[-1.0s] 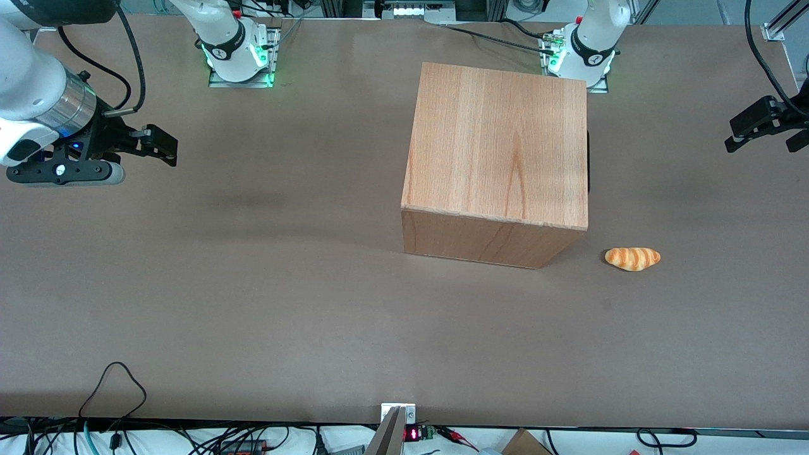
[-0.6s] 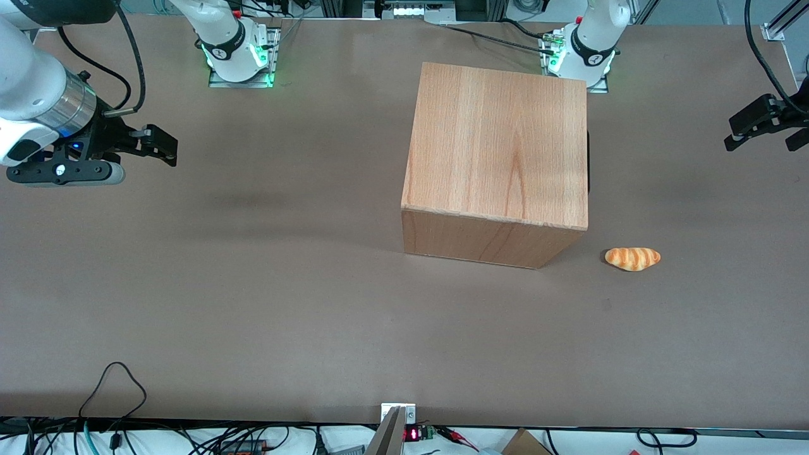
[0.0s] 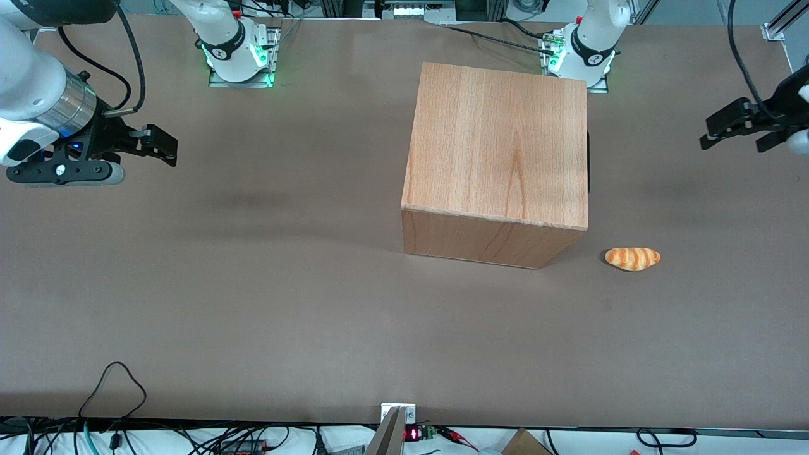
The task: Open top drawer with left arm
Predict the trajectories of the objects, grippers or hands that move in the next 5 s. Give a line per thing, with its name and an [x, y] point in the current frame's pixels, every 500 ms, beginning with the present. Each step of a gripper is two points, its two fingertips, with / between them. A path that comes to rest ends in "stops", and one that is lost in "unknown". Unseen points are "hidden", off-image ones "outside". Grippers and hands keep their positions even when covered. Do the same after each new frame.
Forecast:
wooden top drawer with black handle: [523, 166] [523, 166] [523, 166] [523, 166] [523, 166] [523, 166] [523, 166] [523, 166] [524, 166] [532, 167] [563, 169]
right gripper: [702, 147]/[707, 128] [650, 157]/[656, 141] [618, 168]/[622, 156] [599, 173]/[602, 161] [593, 173]/[596, 161] [589, 172]/[590, 161] [587, 172]/[588, 161] [586, 171]/[588, 161] [586, 171]/[587, 162] [590, 173]/[591, 165] [622, 180]/[622, 173]

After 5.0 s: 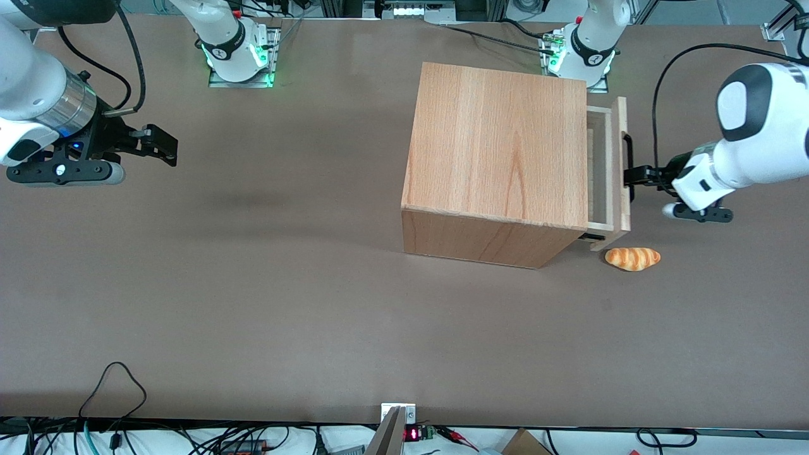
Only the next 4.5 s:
wooden top drawer with black handle: [565, 169] [592, 172] [611, 174] [622, 174] stops
right gripper: [624, 181]/[624, 173] [654, 186]/[654, 178] [674, 189]/[674, 181] [686, 190]/[686, 182] [693, 188]/[693, 181] [710, 184]/[711, 177] [729, 179]/[730, 171] [722, 175]/[724, 164] [712, 163]/[717, 146] [723, 152]/[727, 130]

